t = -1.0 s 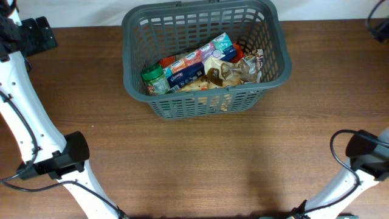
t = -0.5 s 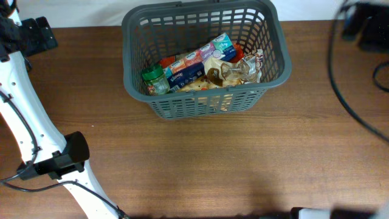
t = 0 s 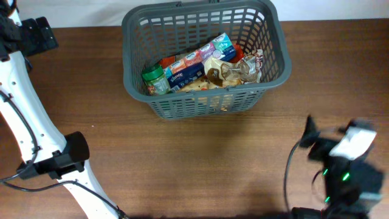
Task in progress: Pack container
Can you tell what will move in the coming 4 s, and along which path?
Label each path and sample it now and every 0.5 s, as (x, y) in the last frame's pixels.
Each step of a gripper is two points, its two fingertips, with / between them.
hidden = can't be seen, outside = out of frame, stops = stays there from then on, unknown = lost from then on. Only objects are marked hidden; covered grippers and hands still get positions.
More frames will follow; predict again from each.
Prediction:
robot's left gripper: (8, 52)/(47, 39) (8, 52)/(47, 38) (8, 52)/(47, 38) (52, 44)/(92, 37) (78, 60)/(121, 57) (97, 128)/(131, 125) (103, 137)/(135, 134) stops
robot's right gripper: (311, 117)/(349, 124) (292, 138)/(324, 144) stops

